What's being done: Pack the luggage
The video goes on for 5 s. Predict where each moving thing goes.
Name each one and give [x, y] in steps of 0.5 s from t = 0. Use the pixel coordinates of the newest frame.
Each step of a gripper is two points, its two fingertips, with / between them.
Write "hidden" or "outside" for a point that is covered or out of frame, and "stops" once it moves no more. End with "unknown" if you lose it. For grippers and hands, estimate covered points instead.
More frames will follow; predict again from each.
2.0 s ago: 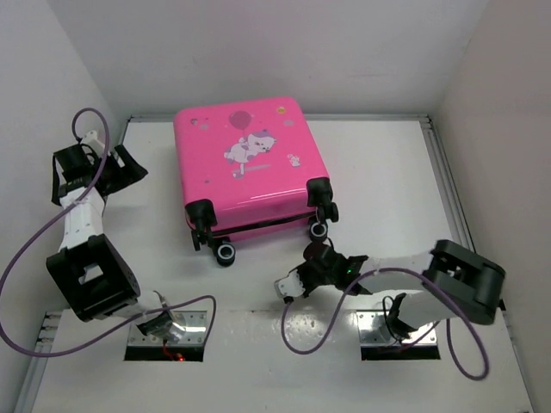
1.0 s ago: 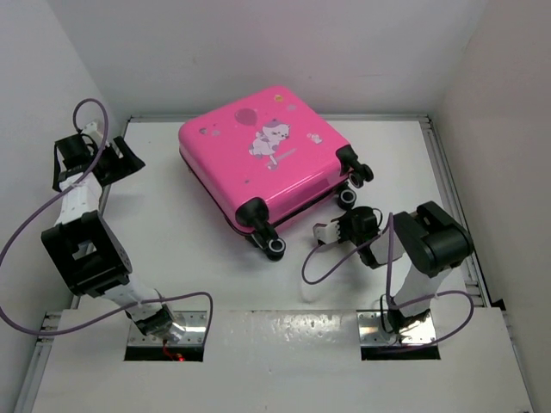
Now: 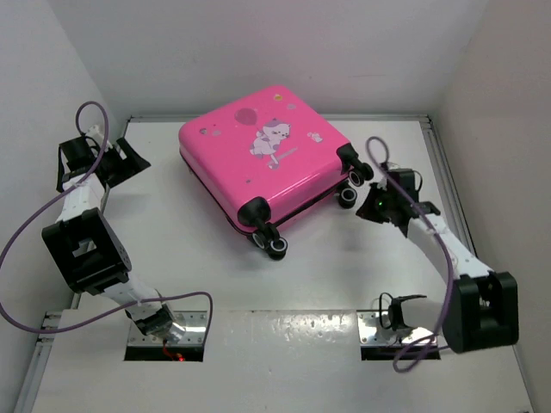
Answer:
pink wheeled suitcase: [269, 163] [269, 163] [270, 160] [273, 154] [279, 149] [279, 149] [291, 158] [297, 161] [302, 160] [297, 159] [241, 161]
robot's left gripper: [131, 173]/[148, 163] [130, 171]/[146, 158] [130, 173]/[146, 160] [133, 178]/[150, 163] [173, 139]/[190, 133] [205, 138]/[218, 134] [220, 153]/[224, 154] [226, 162]/[232, 162] [231, 159]/[236, 159] [230, 157]/[231, 156] [162, 181]/[163, 179]
robot's right gripper: [358, 213]/[358, 213] [346, 230]/[346, 230] [336, 211]/[336, 211] [347, 176]/[347, 176] [407, 157]/[408, 158] [391, 149]/[397, 154] [387, 153]/[393, 156] [392, 141]/[400, 143] [387, 151]/[394, 151] [385, 163]/[392, 164] [393, 185]/[400, 185]

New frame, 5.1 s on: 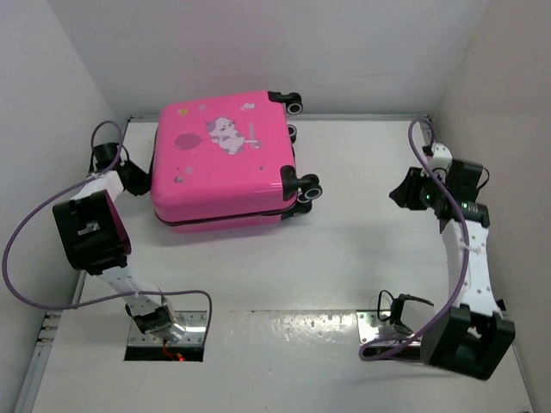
pink wheeled suitcase: [226, 162] [226, 158] [236, 155] [245, 152] stops
robot's left gripper: [154, 185]/[156, 183] [156, 187]/[157, 185] [170, 188]/[172, 186] [183, 189]/[184, 187] stops
robot's right gripper: [391, 193]/[396, 193] [324, 237]/[331, 232] [287, 222]/[295, 218] [294, 204]/[298, 202] [299, 203]/[302, 202] [294, 196]/[295, 195] [292, 191]/[292, 191] [293, 195]/[303, 189] [301, 202]/[311, 196] [296, 190]/[306, 185] [299, 188]/[299, 188]

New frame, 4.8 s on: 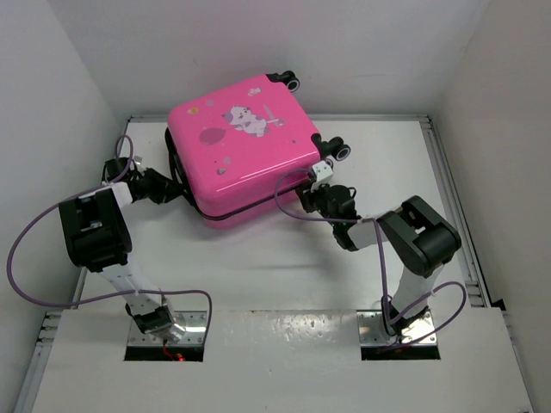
pink wheeled suitcase: [246, 151] [245, 151] [240, 152] [233, 152] [229, 142] [227, 136] stops
robot's left gripper: [185, 190]/[186, 188] [183, 191]/[184, 188] [178, 193]/[179, 190] [165, 192]/[166, 189] [160, 175]/[161, 172] [159, 170]/[160, 168] [159, 170]/[161, 168] [159, 169]/[162, 167] [144, 172]/[163, 161] [125, 141]/[150, 132] [147, 139]/[174, 143]
robot's right gripper: [299, 189]/[301, 188] [302, 189]/[302, 189] [313, 186]/[313, 186] [315, 178]/[315, 178] [308, 163]/[308, 163] [306, 147]/[306, 147] [300, 128]/[300, 128] [291, 114]/[291, 114] [314, 125]/[328, 123] [316, 104]/[334, 100] [337, 76]/[350, 68]

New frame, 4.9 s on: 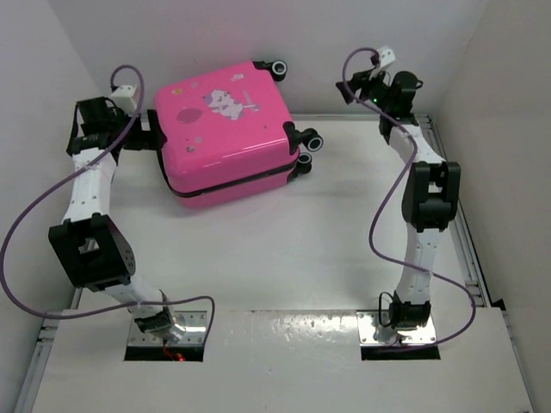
pink wheeled suitcase: [227, 135] [222, 137] [212, 151] [203, 167] [203, 167] [203, 167] [231, 160] [254, 154] stops
robot's left gripper: [137, 135]/[165, 138] [151, 139]/[179, 144] [134, 134]/[165, 136] [124, 139]/[153, 135] [89, 171]/[121, 158] [95, 214]/[114, 195] [172, 224]/[187, 211] [168, 190]/[186, 176] [173, 179]/[199, 172] [176, 187]/[202, 179] [176, 189]/[202, 180]
robot's right gripper: [338, 83]/[352, 75] [289, 122]/[293, 117] [271, 190]/[271, 186] [288, 170]/[296, 159] [331, 115]/[343, 114] [308, 135]/[312, 136] [310, 162]/[313, 165] [377, 144]/[386, 150] [330, 204]/[341, 199] [306, 209]/[315, 205] [296, 192]/[303, 188]

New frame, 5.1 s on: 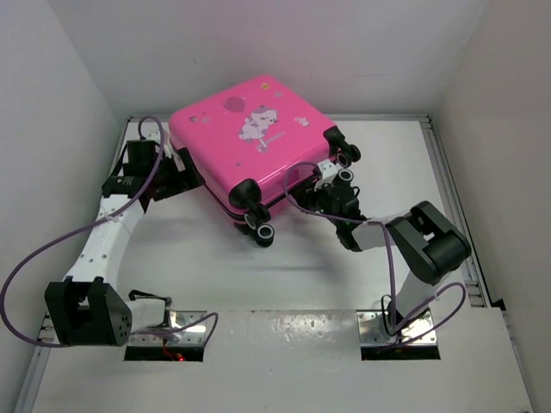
pink wheeled suitcase: [255, 154] [250, 149] [242, 144] [238, 142] [236, 141] [233, 138] [229, 136] [229, 136] [224, 135] [209, 134] [184, 139]
robot's left gripper: [176, 189]/[203, 179] [189, 192]/[214, 184] [201, 186]/[226, 180] [210, 197]/[225, 193] [200, 198]/[215, 191] [177, 188]/[192, 180] [173, 187]/[189, 181] [174, 179]/[190, 178] [138, 156]/[167, 151] [101, 120]/[134, 113] [138, 147]/[168, 145]
robot's right gripper: [295, 191]/[299, 189] [290, 186]/[290, 186] [267, 183]/[267, 183] [270, 182]/[270, 182] [301, 173]/[301, 173] [312, 169]/[312, 169] [311, 146]/[311, 146] [301, 128]/[301, 128] [297, 133]/[297, 133] [275, 153]/[275, 153] [236, 176]/[243, 170]

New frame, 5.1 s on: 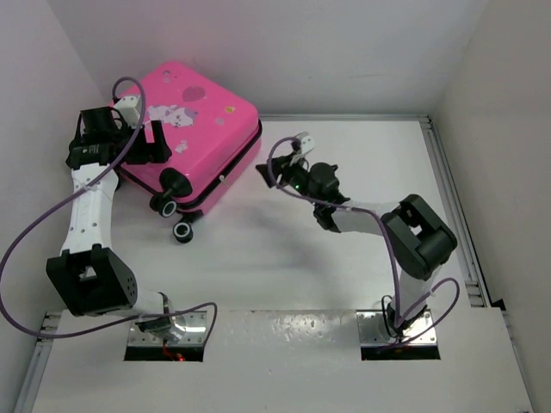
pink wheeled suitcase: [176, 140] [176, 140] [176, 140] [176, 140] [177, 140] [180, 141] [184, 142] [185, 142] [188, 144] [195, 143] [195, 142]
robot's left gripper: [140, 151]/[170, 151] [140, 154]/[172, 157] [122, 155]/[156, 152] [111, 164]/[144, 159] [109, 164]/[142, 158] [126, 166]/[156, 167] [148, 184]/[174, 194] [184, 195]/[209, 206] [188, 196]/[201, 200] [179, 195]/[190, 203] [169, 193]/[179, 201]
robot's right gripper: [259, 165]/[268, 160] [228, 185]/[244, 174] [229, 200]/[246, 183] [225, 187]/[241, 170] [226, 177]/[226, 176] [237, 178]/[237, 178] [245, 176]/[245, 176] [243, 178]/[243, 178] [245, 185]/[245, 185] [256, 185]/[256, 185] [259, 186]/[264, 186]

